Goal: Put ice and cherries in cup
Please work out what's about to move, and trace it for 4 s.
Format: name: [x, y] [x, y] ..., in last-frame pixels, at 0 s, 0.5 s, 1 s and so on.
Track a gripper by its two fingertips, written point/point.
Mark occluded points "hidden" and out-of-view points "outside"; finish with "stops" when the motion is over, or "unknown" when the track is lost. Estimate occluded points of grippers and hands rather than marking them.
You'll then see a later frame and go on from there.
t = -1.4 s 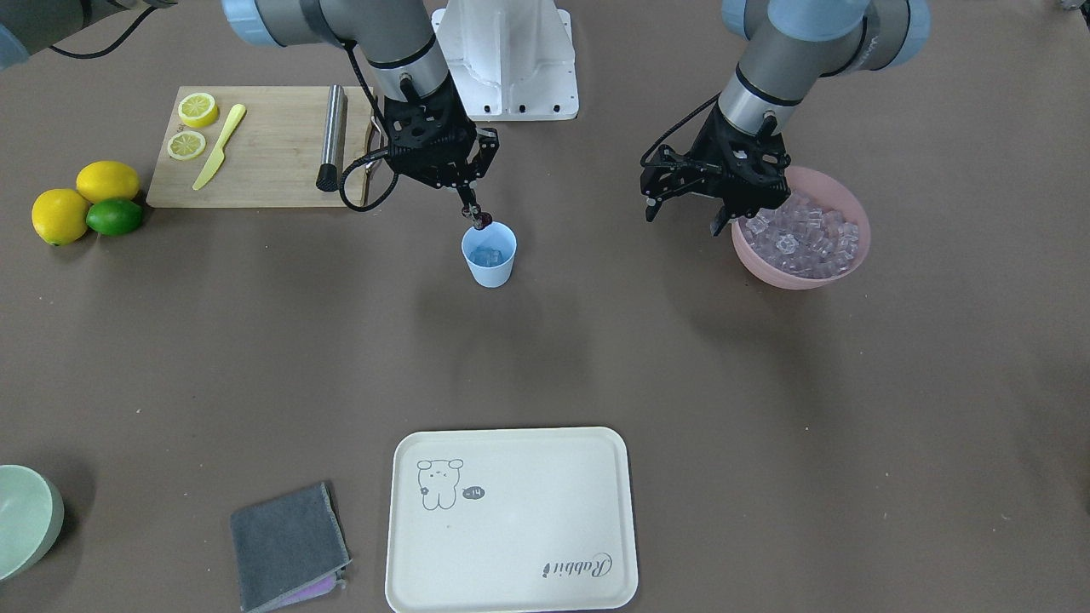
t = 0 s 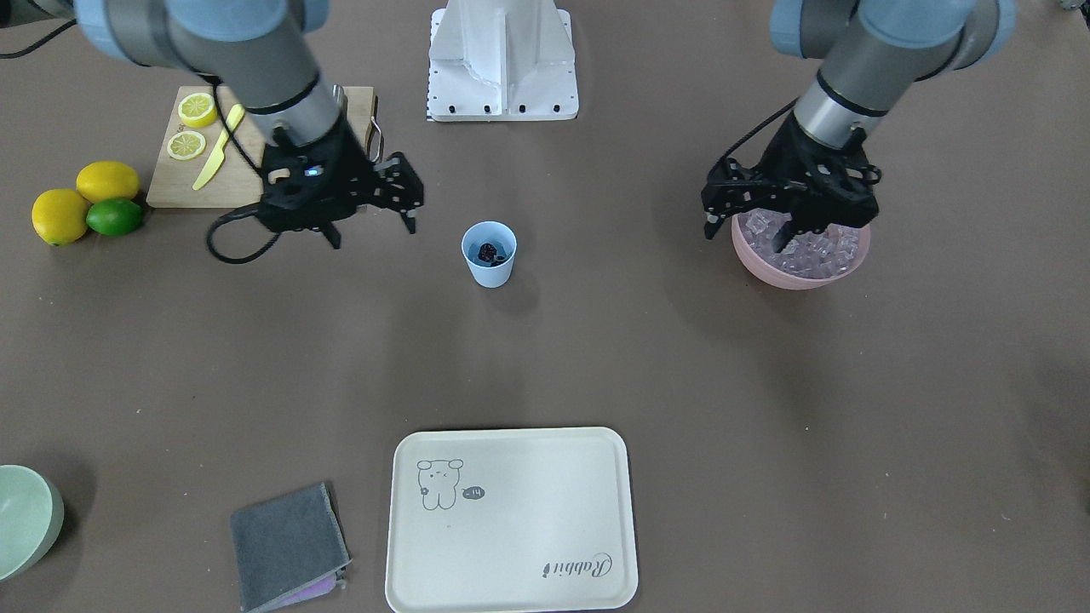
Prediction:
robot's left gripper: [772, 249]/[710, 237] [995, 277]/[926, 267] outside outside outside outside outside stops
robot's right gripper: [412, 231]/[343, 245] [98, 268]/[16, 287] outside outside outside outside outside outside outside

